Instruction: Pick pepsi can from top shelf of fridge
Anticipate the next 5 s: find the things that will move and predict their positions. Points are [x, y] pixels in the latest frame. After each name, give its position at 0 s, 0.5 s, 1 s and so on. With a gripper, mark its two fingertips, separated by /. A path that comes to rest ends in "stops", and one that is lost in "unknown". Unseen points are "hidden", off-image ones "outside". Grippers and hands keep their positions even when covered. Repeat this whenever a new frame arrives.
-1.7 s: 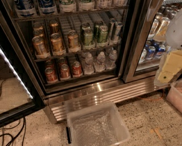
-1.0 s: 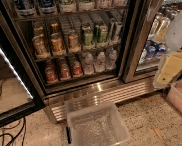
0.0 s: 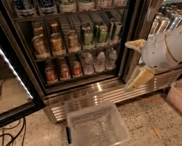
robot gripper: [125, 90]/[126, 44] [114, 85]/[119, 41] [102, 79]/[112, 38] [91, 75]/[105, 34] [82, 72]/[96, 32] [73, 70]/[87, 29] [60, 67]/[76, 24] [47, 64]/[66, 20] [40, 62]/[61, 19] [32, 60]/[56, 18] [22, 58]/[52, 20]

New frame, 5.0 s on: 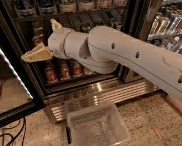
robot gripper: [22, 58]/[52, 20] [15, 50]/[49, 15] [10, 43]/[48, 11] [10, 36]/[44, 9] [14, 28]/[34, 13] [17, 23]/[29, 14] [15, 23]/[33, 11] [16, 20]/[33, 8] [16, 17]/[34, 5] [14, 13]/[32, 2] [13, 10]/[32, 0]

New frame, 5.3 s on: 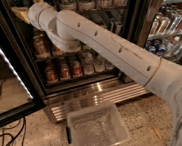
robot gripper: [12, 9]/[32, 0] [13, 8]/[32, 0] [15, 9]/[33, 0] [15, 6]/[32, 0] [14, 4]/[30, 0] [13, 3]/[29, 0] [11, 2]/[28, 0] [12, 1]/[28, 0] [13, 0]/[28, 0] outside outside

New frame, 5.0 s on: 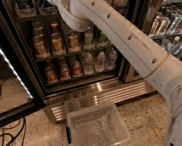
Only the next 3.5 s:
blue Pepsi can: hidden hidden [20, 1] [22, 9] [34, 25] [45, 43] [47, 60] [46, 78]
robot gripper: outside outside [13, 0]/[25, 0] [8, 10]/[22, 1] [21, 33]/[33, 15] [33, 54]/[42, 33] [36, 72]/[44, 50] [35, 91]/[44, 67]

